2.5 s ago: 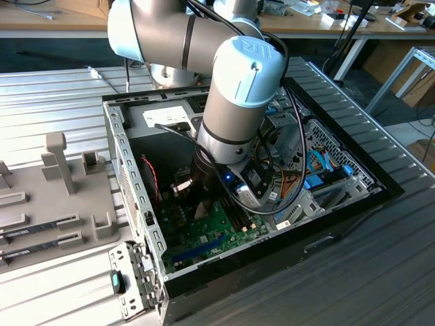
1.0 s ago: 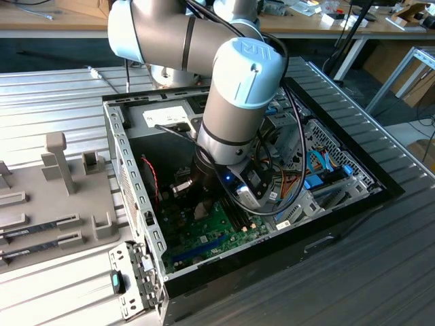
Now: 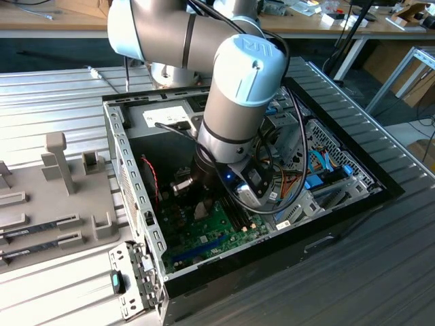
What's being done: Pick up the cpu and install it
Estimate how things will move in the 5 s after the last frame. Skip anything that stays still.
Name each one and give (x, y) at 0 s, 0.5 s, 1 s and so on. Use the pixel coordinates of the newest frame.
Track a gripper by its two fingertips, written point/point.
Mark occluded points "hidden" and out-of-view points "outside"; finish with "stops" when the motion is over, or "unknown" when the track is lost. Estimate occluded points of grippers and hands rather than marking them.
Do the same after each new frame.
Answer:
gripper: (208, 207)/(191, 213) (209, 205)/(191, 210) (211, 202)/(210, 202) (215, 199)/(214, 200) (219, 196)/(219, 196) (220, 194)/(220, 194) (221, 194)/(220, 194) (220, 185)/(219, 185) (219, 174)/(219, 174) stops

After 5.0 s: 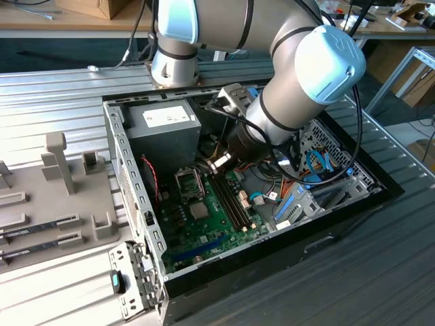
gripper: (218, 174)/(218, 174) (220, 174)/(220, 174) (220, 175)/(219, 175) (220, 175)/(220, 175) (219, 174)/(218, 175) (216, 172)/(216, 172) (214, 171)/(214, 171) (212, 170)/(211, 171) (209, 171)/(209, 171) stops

